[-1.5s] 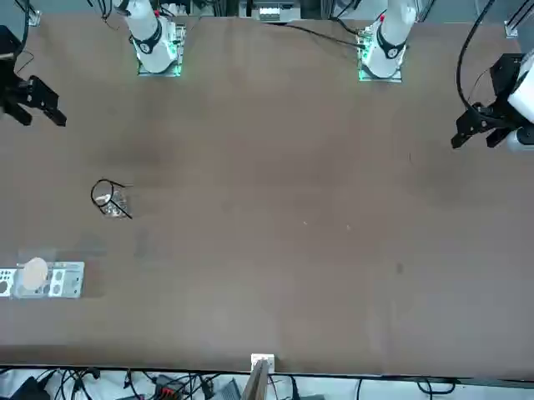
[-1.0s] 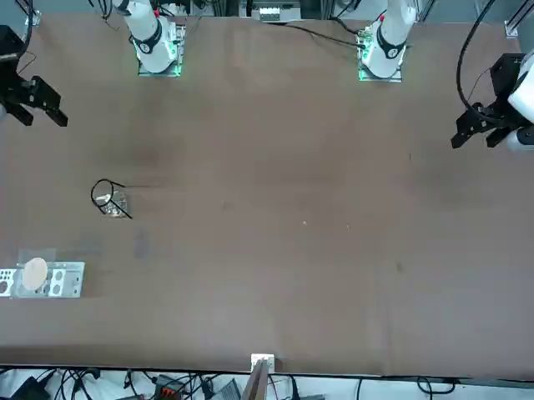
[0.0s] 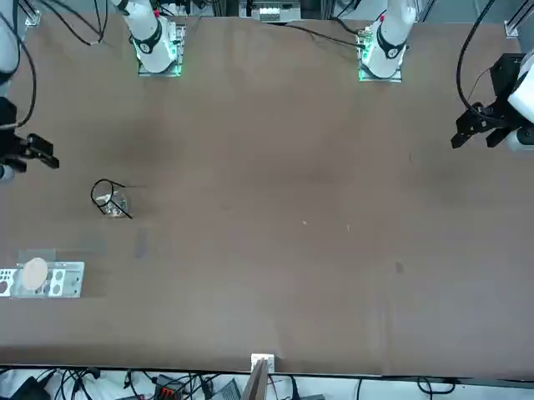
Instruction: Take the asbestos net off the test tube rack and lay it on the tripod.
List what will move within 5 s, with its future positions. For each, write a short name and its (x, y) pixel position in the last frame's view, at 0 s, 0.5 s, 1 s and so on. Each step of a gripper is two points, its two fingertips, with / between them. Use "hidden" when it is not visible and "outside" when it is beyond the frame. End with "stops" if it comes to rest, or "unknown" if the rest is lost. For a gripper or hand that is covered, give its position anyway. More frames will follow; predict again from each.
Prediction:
left gripper: (58, 167)/(23, 171) (47, 183)/(18, 198) (37, 199)/(12, 225) (35, 211)/(14, 240) (41, 225)/(22, 252) (47, 234)/(30, 260) (50, 239)/(34, 263) (48, 247)/(33, 267) (47, 252)/(37, 269) (43, 258)/(37, 268) (36, 262)/(33, 267)

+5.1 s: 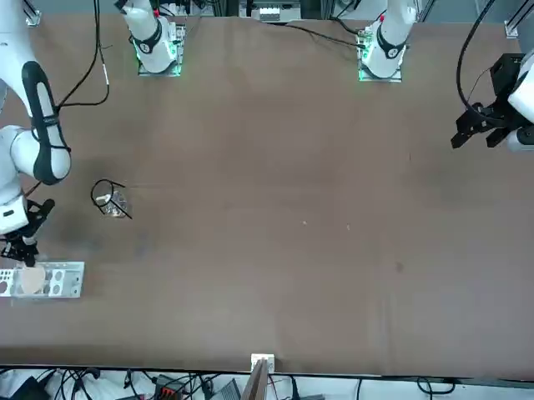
asbestos net with white disc: (33, 279) (26, 268) (24, 254) (37, 236) (57, 224) (84, 219) (94, 205) (94, 190) (99, 184) stops
left gripper: (34, 262)/(31, 267) (23, 253)/(19, 257) (17, 240)/(13, 244) (28, 220)/(25, 223) (55, 207)/(52, 210) (86, 202)/(84, 205) (96, 194)/(95, 197) (102, 188)/(100, 191) (108, 184)/(106, 186) stops

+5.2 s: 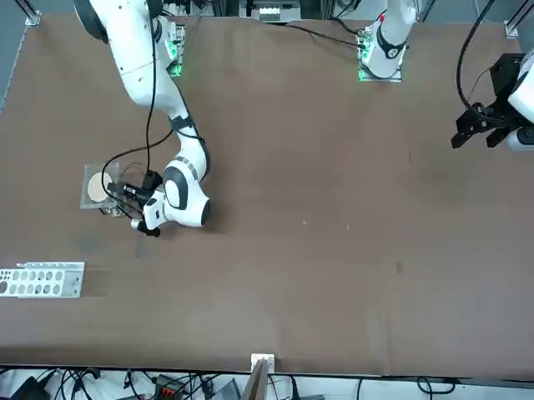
left gripper: (109, 185)/(108, 188) (110, 188)/(109, 190) (110, 188)/(108, 191) (110, 187)/(108, 191) (105, 187)/(106, 192) (97, 185)/(99, 193) (81, 186)/(83, 196) (84, 182)/(72, 190) (74, 179)/(42, 182) (55, 172)/(18, 175) (46, 154)/(10, 155)

